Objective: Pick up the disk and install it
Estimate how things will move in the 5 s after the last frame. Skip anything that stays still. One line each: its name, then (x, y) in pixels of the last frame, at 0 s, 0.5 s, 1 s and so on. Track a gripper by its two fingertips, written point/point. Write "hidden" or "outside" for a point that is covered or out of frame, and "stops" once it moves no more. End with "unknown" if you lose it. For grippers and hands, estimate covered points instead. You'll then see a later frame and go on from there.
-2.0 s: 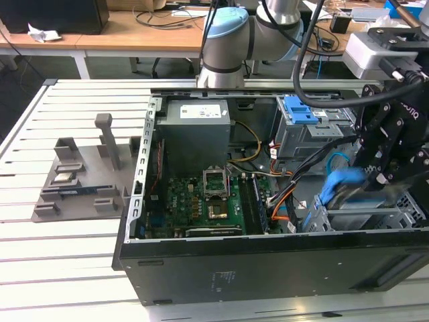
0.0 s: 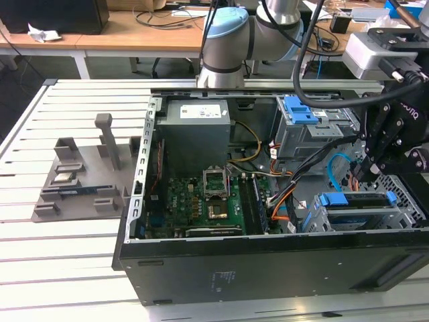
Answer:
gripper: (365, 178)/(365, 179) (362, 173)/(368, 184) (364, 168)/(371, 180) (372, 163)/(379, 174) (374, 156)/(381, 166) (369, 151)/(375, 160) (368, 155)/(374, 164) (369, 157)/(373, 163) (371, 159)/(372, 161) (367, 164)/(369, 167) (374, 176)/(376, 179)

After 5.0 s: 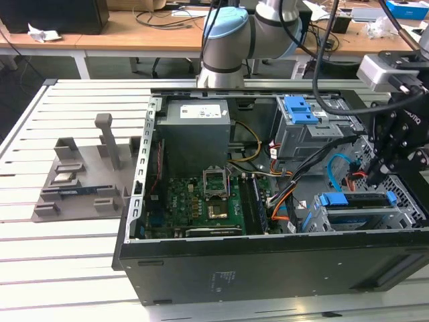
gripper: (374, 176)/(376, 179) (375, 183)/(377, 186) (374, 187)/(376, 190) stops

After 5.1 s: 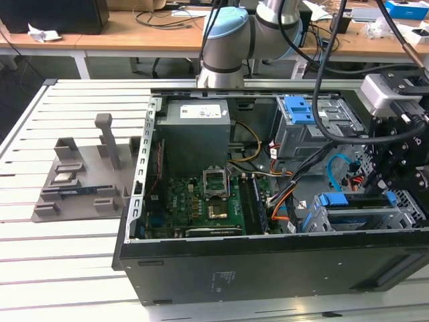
gripper: (371, 188)/(373, 191) (372, 190)/(374, 193) (373, 190)/(375, 194) (372, 191)/(374, 194) (373, 184)/(378, 192) (382, 172)/(383, 174) (388, 163)/(388, 164) (388, 163)/(388, 163) (388, 163)/(388, 163) (384, 156)/(393, 170) (373, 155)/(381, 169)

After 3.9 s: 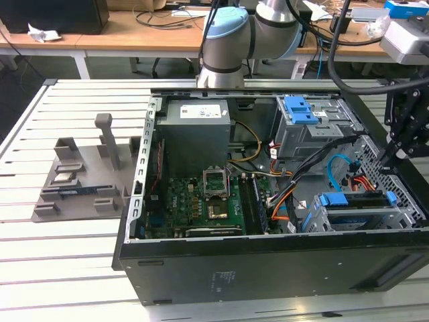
blue SATA data cable: (339, 168) (339, 168) (339, 168) (339, 168) (339, 168) (339, 168) (340, 169) (341, 170) (344, 174) stops
gripper: (388, 163)/(388, 163) (385, 158)/(392, 168) (375, 155)/(384, 169) (363, 158)/(372, 172) (354, 162)/(363, 176) (353, 164)/(361, 178) (354, 166)/(360, 176) (356, 169)/(358, 173) (361, 181)/(364, 184) (365, 185)/(367, 189) (364, 186)/(366, 189)

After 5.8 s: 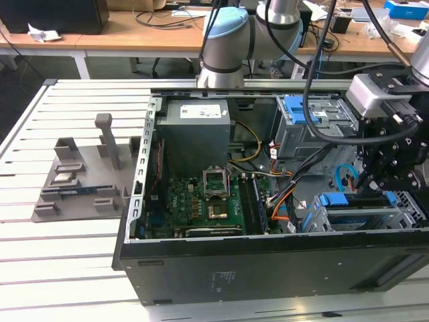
gripper: (362, 189)/(364, 192) (361, 190)/(363, 193) (360, 191)/(362, 194) (359, 188)/(364, 196) (363, 182)/(368, 189) (366, 185)/(366, 185) (366, 187)/(367, 187) (365, 189)/(365, 189) (365, 188)/(366, 188) (374, 177)/(374, 177) (381, 167)/(381, 168)

